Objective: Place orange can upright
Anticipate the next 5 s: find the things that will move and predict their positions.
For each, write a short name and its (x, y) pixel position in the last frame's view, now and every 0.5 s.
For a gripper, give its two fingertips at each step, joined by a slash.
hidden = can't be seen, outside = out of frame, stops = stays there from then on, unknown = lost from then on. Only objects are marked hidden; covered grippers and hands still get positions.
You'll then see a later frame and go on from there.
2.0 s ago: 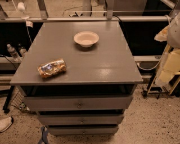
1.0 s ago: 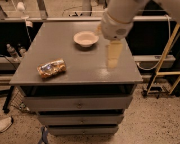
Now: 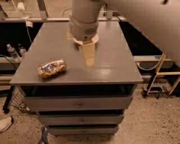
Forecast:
orange can: (52, 68) (52, 68) (52, 68) (52, 68) (52, 68) (52, 68) (53, 69) (54, 66) (54, 60) (57, 59) (61, 58)
robot gripper: (90, 69)/(69, 38) (72, 70)/(52, 44) (60, 71)/(43, 47) (54, 75)/(39, 51) (53, 78)/(39, 54) (54, 79)/(43, 57) (54, 78)/(50, 64) (55, 74)/(51, 61) (55, 68)/(52, 55) (56, 67)/(54, 54) (59, 66)/(58, 52)

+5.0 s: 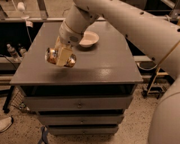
orange can: (61, 58) (62, 57) (66, 55) (69, 53) (68, 52) (67, 51) (66, 53) (66, 55) (66, 56) (66, 58) (66, 60)
robot gripper: (59, 66)/(58, 52) (60, 65)/(59, 51) (62, 63)/(62, 49) (64, 60)/(64, 47) (63, 58)/(63, 46) (61, 57)/(62, 45) (59, 58)/(62, 46) (59, 59)/(62, 47) (58, 61)/(62, 48) (58, 62)/(63, 50) (58, 63)/(63, 51)

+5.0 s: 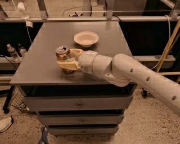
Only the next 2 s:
orange can: (66, 60) (66, 60) (66, 59) (68, 57) (69, 55)
robot gripper: (58, 63)/(63, 51) (57, 63)/(63, 51) (57, 65)/(66, 49) (55, 69)/(71, 47) (54, 72)/(76, 44)

